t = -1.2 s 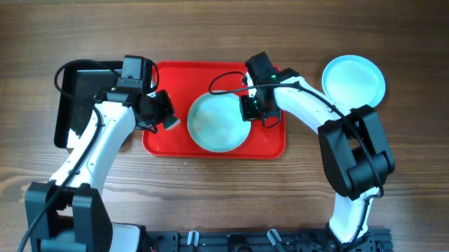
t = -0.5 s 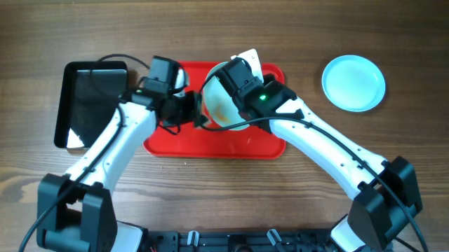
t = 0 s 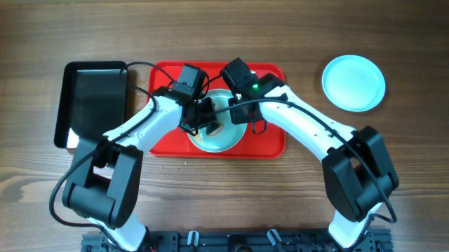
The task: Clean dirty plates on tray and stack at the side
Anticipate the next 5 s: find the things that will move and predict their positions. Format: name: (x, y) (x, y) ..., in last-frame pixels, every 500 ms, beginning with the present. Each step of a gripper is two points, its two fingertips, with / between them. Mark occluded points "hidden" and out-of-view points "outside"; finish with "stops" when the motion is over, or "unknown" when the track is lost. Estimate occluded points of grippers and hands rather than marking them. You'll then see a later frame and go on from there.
light blue plate: (217, 120) (216, 122) (220, 120) (220, 120) (239, 107) (264, 88) (273, 79) (294, 81) (361, 78) (354, 83) (354, 83)
green sponge: (211, 122) (191, 125) (208, 130) (199, 133) hidden (187, 117) (180, 119) (180, 121) (181, 121) (170, 114) (117, 98)
robot's left gripper: (211, 120)/(211, 120) (179, 121)/(179, 121) (207, 127)/(207, 127) (179, 120)/(179, 120) (180, 111)/(181, 111) (185, 115)/(185, 115) (172, 117)/(172, 117) (173, 119)/(173, 119) (174, 121)/(174, 121) (181, 115)/(181, 115) (96, 94)/(97, 93)
robot's right gripper: (246, 113)/(246, 113) (245, 115)/(246, 115) (249, 113)/(249, 113) (245, 116)/(245, 116) (263, 82)/(264, 82) (272, 64)/(272, 64) (277, 58)/(277, 58) (328, 61)/(328, 61) (394, 90)/(394, 90) (370, 72)/(375, 81) (275, 87)/(288, 94)

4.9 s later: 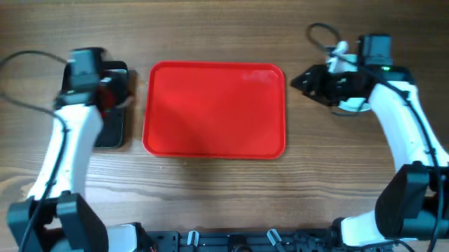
green sponge: (119, 97) (108, 106) (100, 113) stops
robot's left gripper: (119, 91)/(119, 91) (82, 114)/(93, 104) (103, 123)/(123, 98) (104, 123)/(123, 97) (104, 123)/(124, 97) (104, 123)/(124, 97) (105, 133)/(129, 109) (128, 140)/(159, 136) (116, 138)/(145, 131) (119, 135)/(154, 134) (119, 135)/(154, 134)
robot's right gripper: (292, 83)/(304, 91) (261, 98)/(272, 102) (276, 136)/(313, 138) (271, 129)/(305, 121) (308, 132)/(340, 124) (321, 128)/(359, 126) stops

